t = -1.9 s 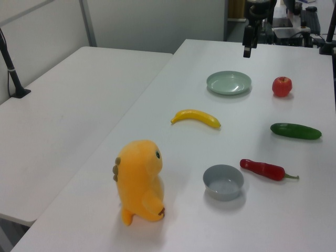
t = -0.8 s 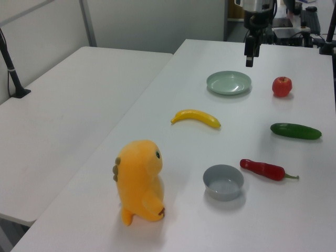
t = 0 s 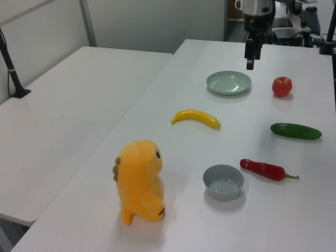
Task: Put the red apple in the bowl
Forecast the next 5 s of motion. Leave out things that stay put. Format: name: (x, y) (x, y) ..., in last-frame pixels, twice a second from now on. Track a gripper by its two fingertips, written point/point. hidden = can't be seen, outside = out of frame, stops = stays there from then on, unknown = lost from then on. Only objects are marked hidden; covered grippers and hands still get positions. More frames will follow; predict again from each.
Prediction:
red apple: (282, 87) (282, 87) (282, 87) (282, 87) (282, 87) (282, 87) (282, 87) (278, 85) (265, 77) (238, 84) (222, 116)
gripper: (257, 61)/(250, 70) (257, 60)/(251, 69) (260, 54)/(253, 63) (270, 49)/(259, 56) (291, 57)/(280, 65) (283, 72)/(274, 81) (285, 80)/(278, 90) (283, 83)/(277, 91) (267, 73)/(259, 79) (241, 81)/(230, 86) (227, 113)/(214, 119)

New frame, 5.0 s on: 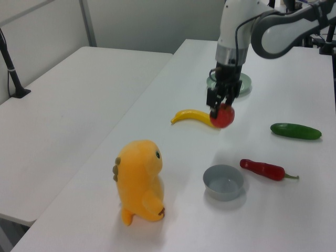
red apple: (222, 115) (220, 151) (217, 166) (219, 177) stops
gripper: (227, 112)/(214, 118) (226, 148)/(214, 157) (221, 159)/(210, 170) (222, 162)/(208, 177) (217, 149)/(202, 163) (230, 110)/(218, 125) (244, 78)/(235, 93) (252, 65)/(241, 74) (253, 65)/(242, 74) (253, 66)/(243, 75) (251, 69)/(242, 79)

